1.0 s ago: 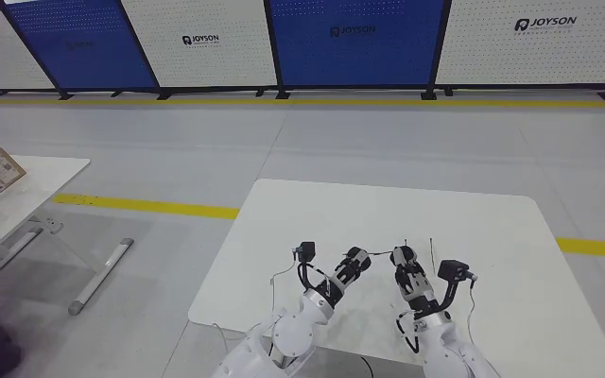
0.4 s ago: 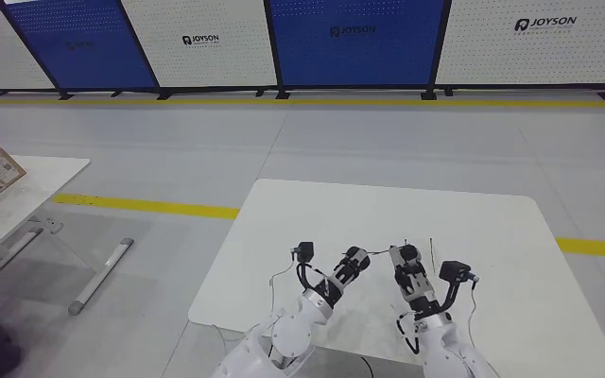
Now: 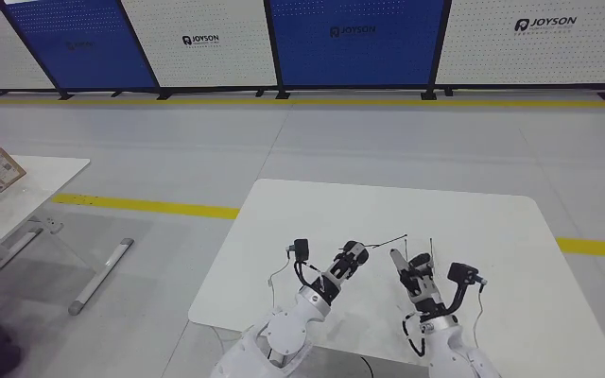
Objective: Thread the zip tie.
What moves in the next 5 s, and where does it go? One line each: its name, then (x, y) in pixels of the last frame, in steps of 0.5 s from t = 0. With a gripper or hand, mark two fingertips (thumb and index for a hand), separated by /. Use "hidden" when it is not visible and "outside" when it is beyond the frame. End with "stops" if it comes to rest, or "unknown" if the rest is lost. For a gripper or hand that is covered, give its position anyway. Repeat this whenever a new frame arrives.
hand on the right: (392, 250)/(413, 261) (392, 251)/(419, 263) (385, 255)/(418, 261) (377, 256)/(414, 260) (375, 256)/(405, 259) (377, 253)/(395, 255) (377, 252)/(392, 254) (379, 252)/(390, 252) (381, 251)/(388, 251) stops
robot's left gripper: (363, 242)/(363, 242) (360, 239)/(360, 239) (360, 238)/(360, 238) (363, 242)/(363, 241) (367, 244)/(367, 244) (369, 244)/(369, 244) (371, 245)/(371, 245) stops
robot's right gripper: (391, 251)/(415, 255) (391, 252)/(425, 256) (383, 257)/(422, 253) (377, 257)/(419, 252) (371, 258)/(409, 253) (372, 254)/(396, 250) (372, 253)/(392, 249) (377, 249)/(387, 248) (378, 249)/(383, 248) (379, 249)/(380, 249) (376, 253)/(376, 253)

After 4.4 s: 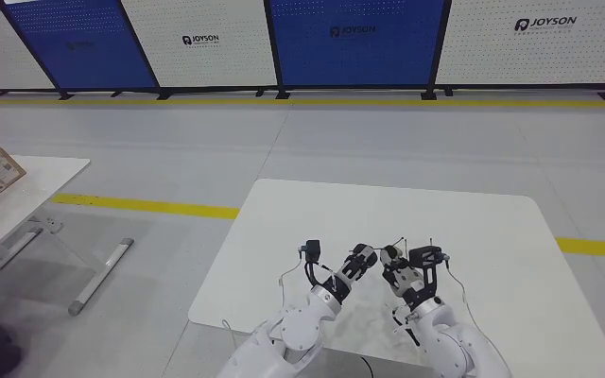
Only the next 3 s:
black zip tie: (378, 249) (376, 249) (373, 250) (369, 248) (363, 242) (343, 233) (339, 231)
hand on the left: (373, 250)/(368, 247) (375, 250)/(369, 246) (377, 250)/(371, 246) (375, 247)/(369, 244) (368, 242)/(362, 238) (347, 233)/(341, 230) (343, 231)/(336, 229)
hand on the right: (382, 250)/(387, 249) (381, 252)/(386, 251) (380, 253)/(384, 252) (380, 253)/(385, 252) (382, 250)/(389, 250) (423, 244)/(438, 253) (433, 243)/(450, 254)
robot's left gripper: (373, 245)/(373, 245) (375, 245)/(376, 245) (375, 244)/(375, 244) (376, 244)/(376, 244) (370, 240)/(370, 240) (340, 224)/(340, 224) (341, 226)/(341, 226)
robot's right gripper: (379, 249)/(380, 249) (376, 252)/(377, 252) (375, 254)/(376, 254) (376, 254)/(376, 254) (377, 252)/(378, 252) (420, 244)/(443, 246) (432, 245)/(455, 249)

